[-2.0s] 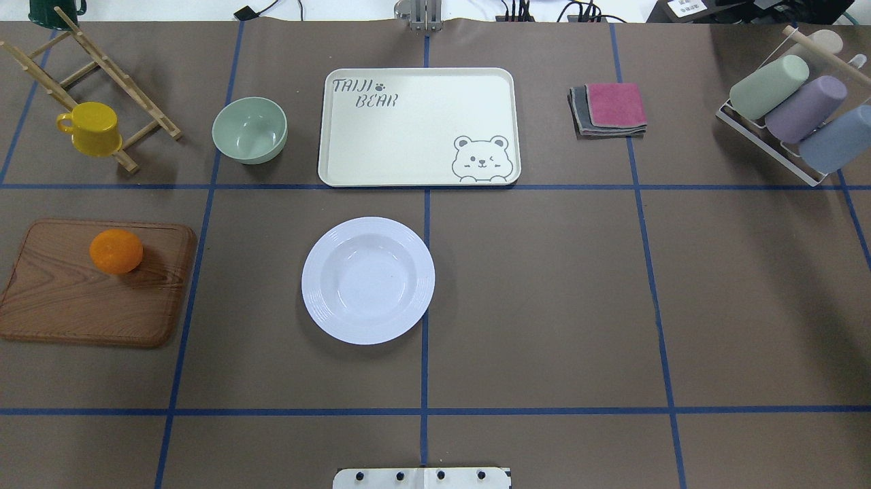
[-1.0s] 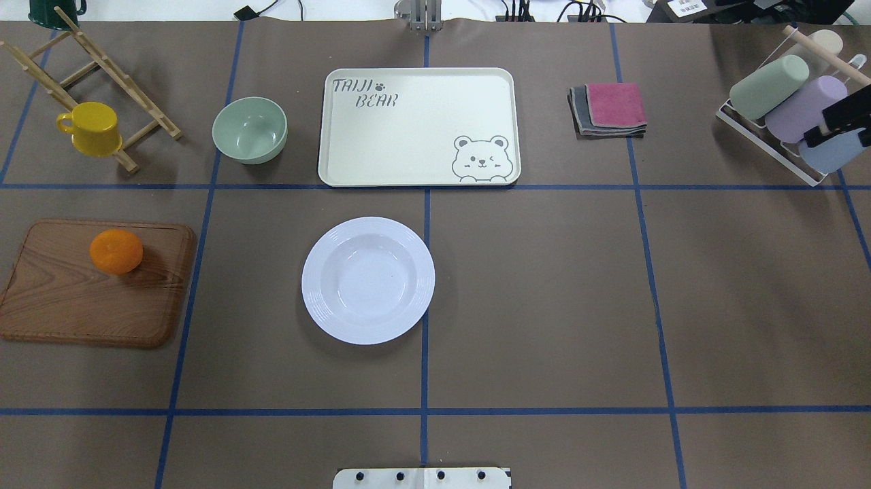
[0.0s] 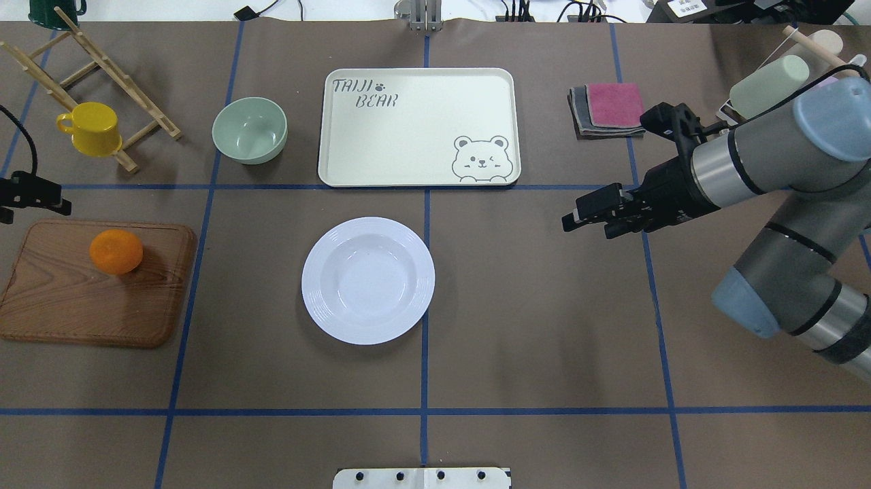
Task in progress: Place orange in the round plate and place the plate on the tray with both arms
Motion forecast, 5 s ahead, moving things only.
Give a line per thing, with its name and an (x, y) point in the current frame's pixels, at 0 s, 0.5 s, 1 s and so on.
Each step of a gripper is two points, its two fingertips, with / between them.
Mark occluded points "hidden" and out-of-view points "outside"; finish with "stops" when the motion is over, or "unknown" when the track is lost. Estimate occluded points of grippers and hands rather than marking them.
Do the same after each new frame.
orange: (117, 251) (117, 251) (117, 251) (120, 251) (124, 251) (134, 248) (190, 231) (271, 236) (333, 264) (364, 274) (392, 276)
robot's left gripper: (9, 215)/(63, 208) (53, 232)/(107, 225) (82, 241)/(134, 234) (89, 244)/(141, 237) (100, 249)/(151, 243) (116, 249)/(157, 243) (169, 224)/(212, 216) (265, 241)/(308, 229) (313, 265)/(356, 253) (320, 271)/(372, 256) (296, 256)/(349, 243)
robot's right gripper: (565, 225)/(605, 232) (527, 244)/(567, 255) (521, 248)/(561, 259) (517, 250)/(557, 261) (514, 255)/(554, 265) (511, 258)/(551, 267) (470, 279)/(506, 287) (442, 273)/(474, 282) (419, 257)/(451, 267) (402, 259)/(434, 269) (393, 261)/(425, 271)

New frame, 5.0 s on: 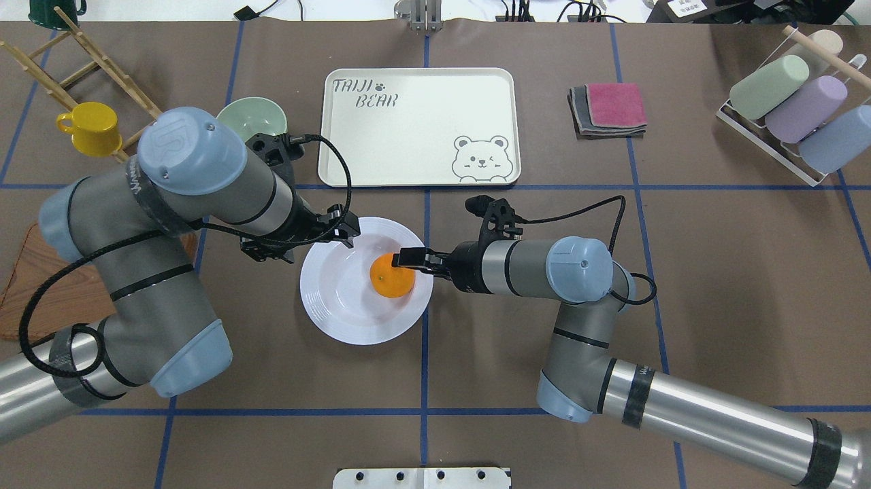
orange: (392, 276) (387, 276) (380, 270) (364, 269) (349, 268) (300, 282) (293, 277) (288, 265) (287, 236) (322, 141) (384, 95)
white round plate: (366, 280) (360, 282) (355, 280) (342, 281) (328, 282) (318, 285) (315, 282) (308, 267) (309, 238) (340, 149) (396, 105)
robot's left gripper: (296, 256)/(349, 243) (283, 250)/(337, 237) (282, 250)/(336, 237) (281, 248)/(335, 235) (278, 246)/(332, 233) (271, 240)/(325, 227) (269, 238)/(323, 223) (263, 234)/(318, 220) (205, 206)/(260, 197) (111, 173)/(164, 176) (83, 168)/(136, 174)
robot's right gripper: (393, 261)/(425, 271) (387, 263)/(418, 273) (387, 250)/(415, 261) (385, 249)/(404, 257) (373, 254)/(390, 261) (371, 265)/(374, 266) (368, 264)/(370, 264) (359, 243)/(361, 244) (364, 211)/(365, 212) (393, 144)/(394, 146) (446, 107)/(447, 109)

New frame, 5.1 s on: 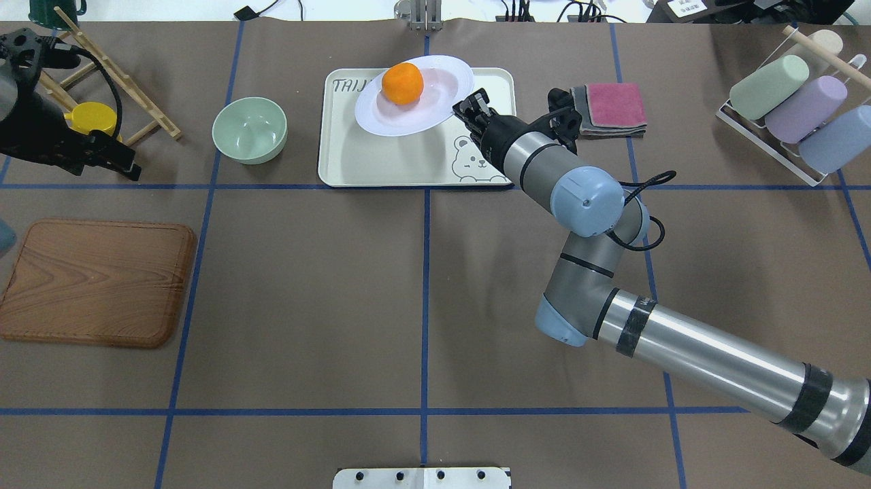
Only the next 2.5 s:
orange: (403, 84) (410, 104) (419, 107) stops
white round plate: (414, 95) (422, 114) (426, 123) stops
robot's left gripper: (81, 167)/(135, 173) (75, 167)/(128, 174) (72, 166)/(126, 172) (69, 165)/(123, 171) (0, 172)/(54, 186) outside
robot's right gripper: (457, 108)/(457, 110) (464, 128)/(465, 129) (460, 137)/(474, 154) (480, 127)/(523, 151) (599, 118)/(652, 120) (759, 137)/(814, 131)

